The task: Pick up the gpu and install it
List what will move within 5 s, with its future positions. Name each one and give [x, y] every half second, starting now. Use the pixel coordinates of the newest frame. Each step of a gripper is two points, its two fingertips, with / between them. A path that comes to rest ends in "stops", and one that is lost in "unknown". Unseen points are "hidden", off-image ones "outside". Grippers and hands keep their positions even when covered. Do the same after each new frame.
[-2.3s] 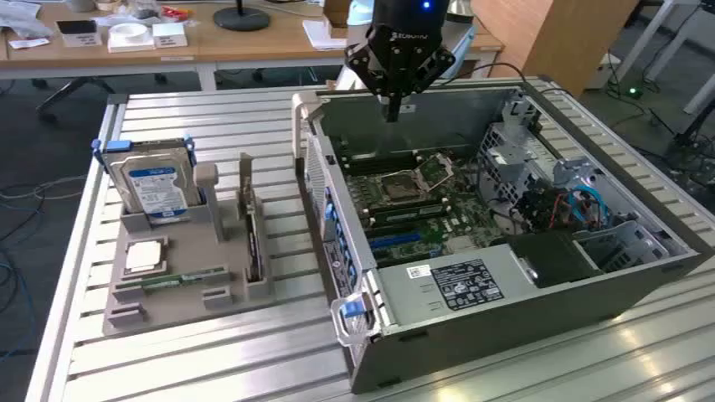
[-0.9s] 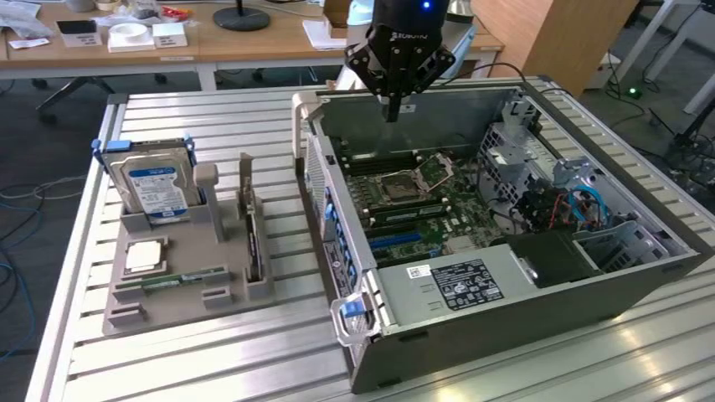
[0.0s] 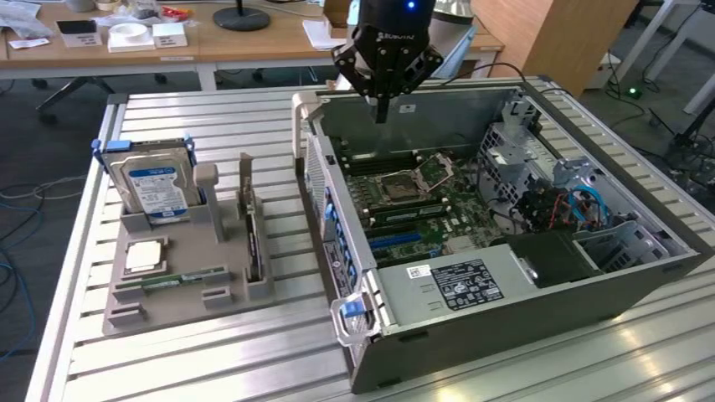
gripper: [378, 119]/[378, 119] [372, 120]/[371, 120] [362, 121]/[361, 121] [350, 122]/[350, 122] [338, 122]/[337, 122] [323, 123]/[323, 123] [310, 123]/[309, 123] [295, 124]/[294, 124] [283, 125]/[282, 125] [273, 126]/[273, 126] [260, 128]/[260, 128]

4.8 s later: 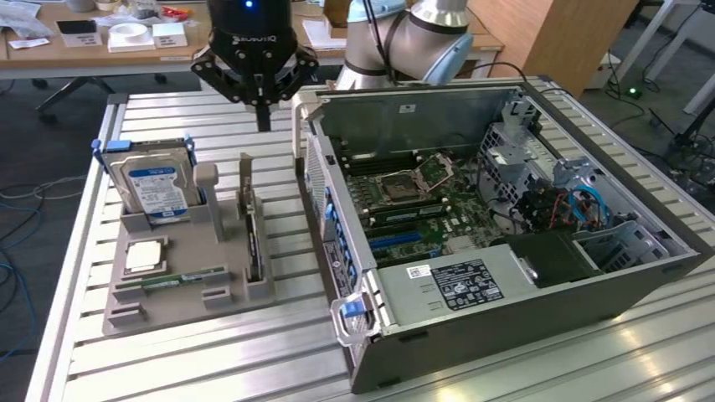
gripper: [267, 127]/[266, 127] [251, 129]/[250, 129] [237, 132]/[236, 132] [236, 132]/[235, 132] [235, 134]/[234, 134] [234, 139]/[233, 139] [234, 145]/[233, 145] [234, 149]/[233, 149] stops

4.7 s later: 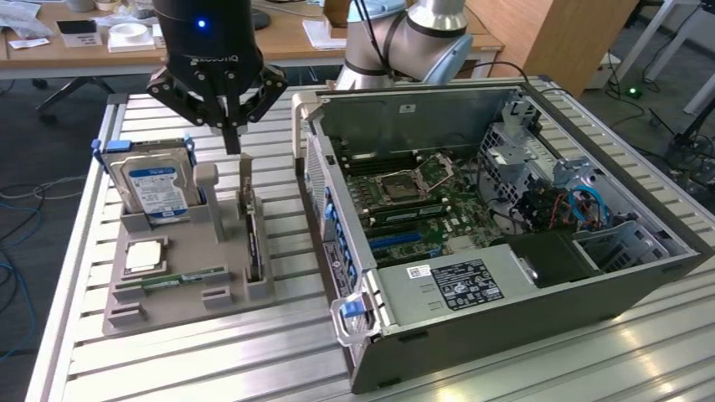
gripper: [234, 150]/[234, 150] [235, 153]/[234, 153] [235, 154]/[234, 154] [235, 154]/[234, 154] [235, 154]/[234, 154] [246, 153]/[223, 155] [249, 152]/[219, 154] [249, 153]/[219, 154] [250, 157]/[220, 159] stops

